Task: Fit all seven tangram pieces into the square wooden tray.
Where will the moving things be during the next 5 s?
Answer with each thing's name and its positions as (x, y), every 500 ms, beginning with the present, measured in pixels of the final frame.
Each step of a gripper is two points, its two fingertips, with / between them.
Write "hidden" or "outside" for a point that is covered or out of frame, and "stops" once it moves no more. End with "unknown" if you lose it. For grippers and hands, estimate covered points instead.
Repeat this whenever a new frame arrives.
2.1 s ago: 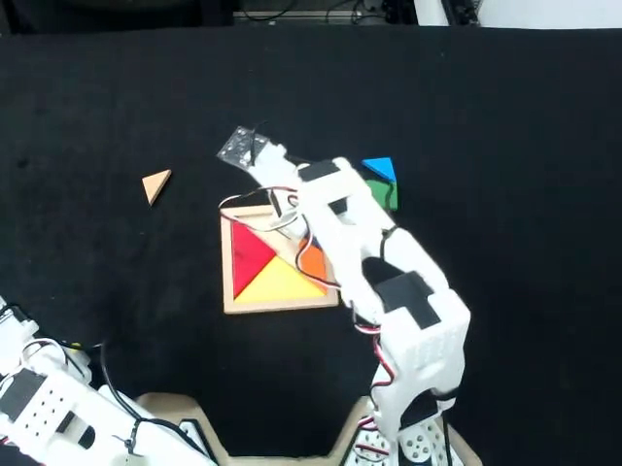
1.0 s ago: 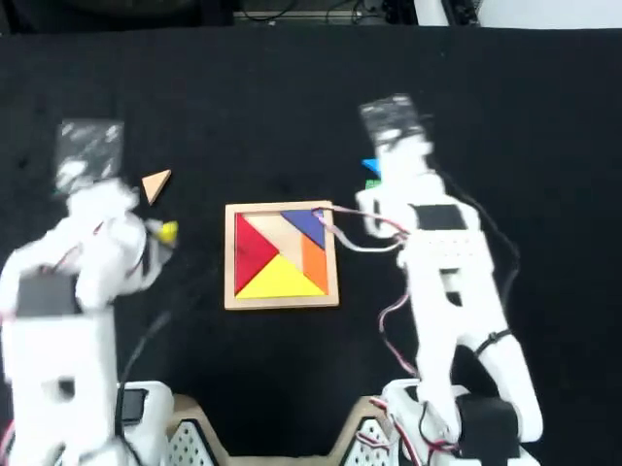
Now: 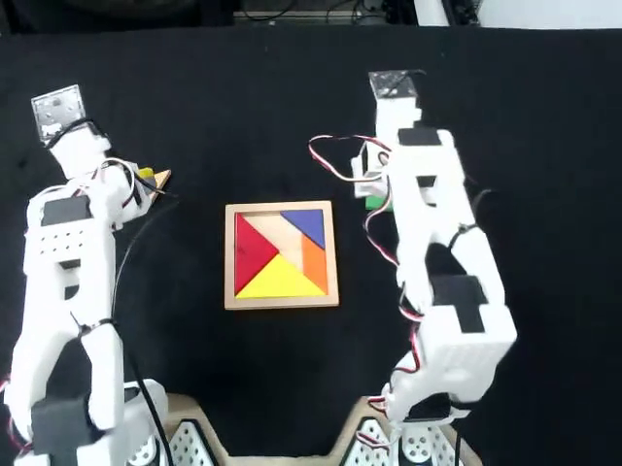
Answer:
small tan triangle: (155, 184) (155, 184) (155, 184) (155, 184) (155, 184) (155, 184) (157, 184) (158, 184) (182, 180) (255, 213) (291, 241)
left gripper: (115, 193)/(153, 175) (135, 176)/(169, 184) (140, 173)/(171, 188) (138, 176)/(166, 191) (137, 179)/(164, 191) (141, 179)/(165, 189) (149, 179)/(165, 187) (150, 179)/(167, 187) (175, 172)/(192, 179) (248, 207)/(266, 211) (284, 236)/(302, 238)
right gripper: (368, 189)/(398, 187) (368, 197)/(399, 194) (368, 198)/(399, 195) (368, 198)/(399, 195) (368, 198)/(399, 195) (368, 198)/(399, 195) (368, 198)/(399, 195) (368, 198)/(399, 195) (368, 198)/(399, 195) (377, 198)/(407, 194) (379, 198)/(409, 194)

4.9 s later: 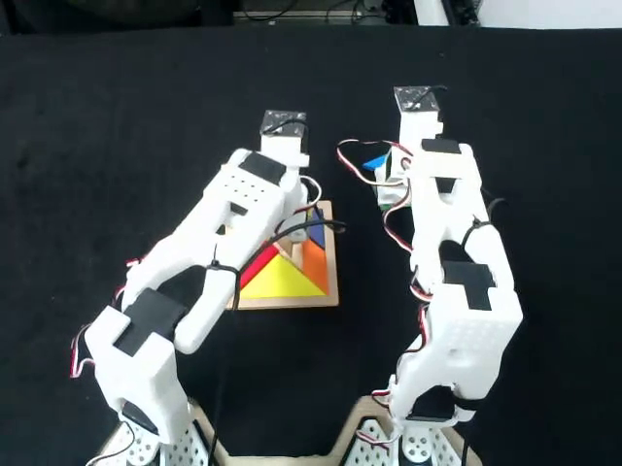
small tan triangle: (291, 240) (292, 248) (293, 252) stops
green square: (391, 195) (391, 195) (391, 195) (391, 195) (391, 195) (391, 195) (390, 199) (353, 191) (300, 225) (288, 230) (278, 235)
left gripper: (284, 234)/(302, 237) (284, 243)/(302, 244) (285, 245)/(315, 246) (203, 185)/(252, 184) (131, 233)/(173, 221) (131, 256)/(171, 244) (136, 258)/(176, 247) stops
right gripper: (379, 198)/(409, 194) (379, 198)/(409, 194) (379, 198)/(409, 194) (379, 198)/(409, 194) (377, 193)/(410, 188) (374, 194)/(408, 186) (376, 198)/(405, 189) (338, 189)/(367, 180) (286, 227)/(311, 213) (275, 236)/(299, 219) (266, 243)/(289, 224)

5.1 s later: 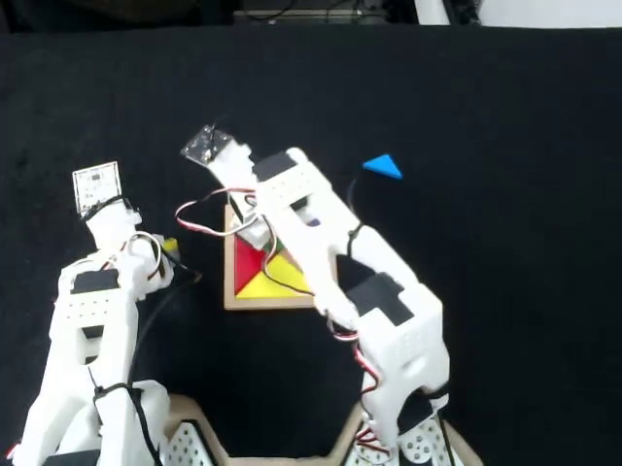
right gripper: (263, 245)/(287, 225) (267, 242)/(289, 222) (269, 241)/(291, 221) (270, 240)/(292, 221) (270, 238)/(293, 219) (267, 232)/(293, 211) (264, 232)/(291, 211) (268, 206)/(295, 188) (341, 173)/(369, 162) (387, 157)/(416, 149) (376, 166)/(404, 156)

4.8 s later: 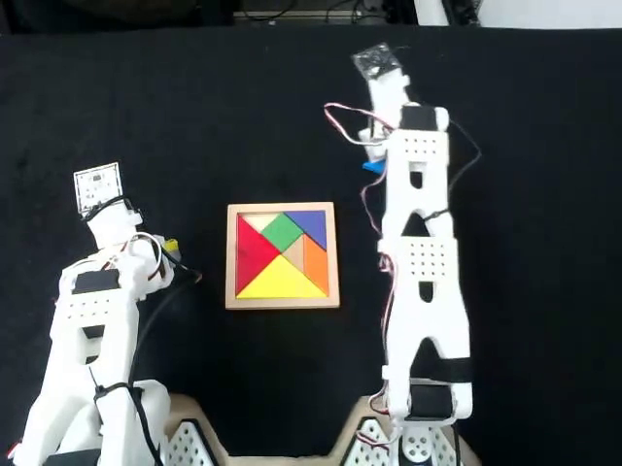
small blue triangle: (384, 166) (386, 175) (394, 203) (396, 214) (398, 223) (398, 223) (399, 221) hidden (401, 202) (297, 184) (264, 210)
left gripper: (136, 258)/(177, 247) (136, 258)/(177, 247) (136, 258)/(177, 247) (136, 258)/(177, 247) (136, 258)/(177, 247) (136, 258)/(177, 247) (136, 258)/(178, 248) (136, 258)/(178, 248) (136, 258)/(178, 248) (106, 284)/(145, 270) (95, 301)/(132, 285)
right gripper: (375, 162)/(403, 152) (376, 173)/(404, 161) (385, 195)/(413, 184) (398, 209)/(424, 194) (408, 220)/(431, 202) (402, 225)/(423, 204) (398, 228)/(416, 205) (401, 222)/(414, 207) (397, 207)/(409, 191) (297, 194)/(304, 175) (266, 221)/(268, 201)

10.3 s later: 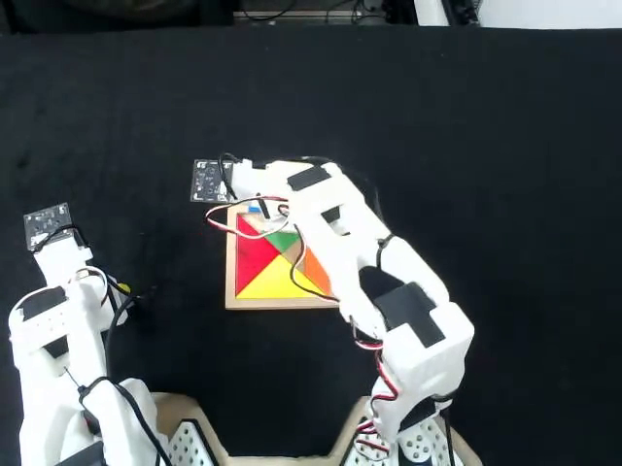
left gripper: (93, 305)/(130, 289) (93, 305)/(130, 289) (93, 305)/(130, 289) (93, 305)/(130, 289) (93, 304)/(130, 288) (95, 302)/(133, 286) (72, 254)/(123, 241) (40, 199)/(108, 189) (69, 226)/(131, 215) (116, 234)/(161, 227) (149, 293)/(183, 289)
right gripper: (270, 223)/(271, 204) (266, 226)/(267, 207) (265, 234)/(266, 210) (267, 240)/(268, 210) (279, 228)/(284, 200) (306, 225)/(320, 197) (377, 212)/(392, 193) (447, 187)/(463, 182) (427, 209)/(458, 199) (405, 202)/(429, 196) (398, 293)/(415, 288)

